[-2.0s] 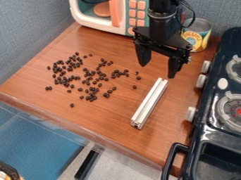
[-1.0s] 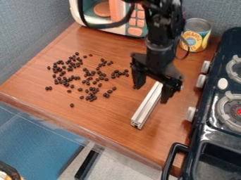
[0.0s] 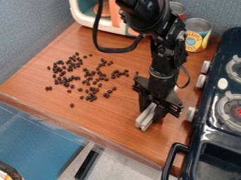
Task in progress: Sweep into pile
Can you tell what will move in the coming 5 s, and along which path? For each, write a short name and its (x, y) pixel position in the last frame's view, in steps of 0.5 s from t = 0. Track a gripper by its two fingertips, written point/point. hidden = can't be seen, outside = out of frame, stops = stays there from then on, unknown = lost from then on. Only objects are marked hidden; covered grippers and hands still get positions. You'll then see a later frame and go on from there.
silver aluminium bar: (157, 106) (151, 96) (143, 92) (112, 79) (87, 73) (72, 71) (68, 72) (86, 76) (110, 81) (106, 94) (90, 92)
black beans: (87, 76) (87, 76) (87, 76) (79, 74) (70, 73) (62, 73) (58, 73) stops
black robot gripper: (144, 113)/(156, 122) (137, 104)/(149, 112) (130, 99)/(140, 107) (100, 86)/(110, 93) (75, 80)/(87, 85) (61, 80)/(74, 84) (57, 82)/(70, 84) (74, 86)/(87, 90) (98, 91)/(110, 96) (94, 102)/(104, 110) (79, 100)/(90, 106)

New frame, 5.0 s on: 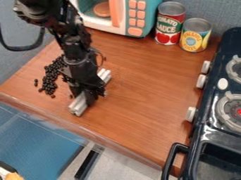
silver aluminium bar: (90, 92) (85, 90) (62, 80) (77, 77) (91, 73) (104, 71) (116, 71) (107, 63) (91, 58) (78, 59) (69, 63)
black beans: (58, 73) (57, 73) (54, 73) (54, 73) (54, 73) (54, 73) (54, 73) (54, 73) (53, 73) (51, 73) (49, 74)
black robot gripper: (79, 100)/(90, 106) (74, 98)/(84, 104) (52, 88)/(62, 94) (66, 85)/(76, 91) (79, 83)/(90, 89) (93, 82)/(104, 87) (106, 81)/(119, 85) (100, 75)/(113, 76) (87, 72)/(100, 70) (75, 73)/(88, 69) (67, 77)/(80, 73)

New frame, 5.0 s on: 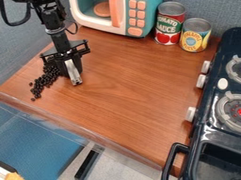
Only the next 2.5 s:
silver aluminium bar: (69, 63) (68, 60) (72, 47) (125, 57) (135, 76) (140, 75)
black robot gripper: (67, 77)/(80, 73) (66, 75)/(79, 71) (69, 60)/(83, 57) (117, 69)/(132, 70) (125, 87)/(139, 90) (130, 86)/(144, 90)

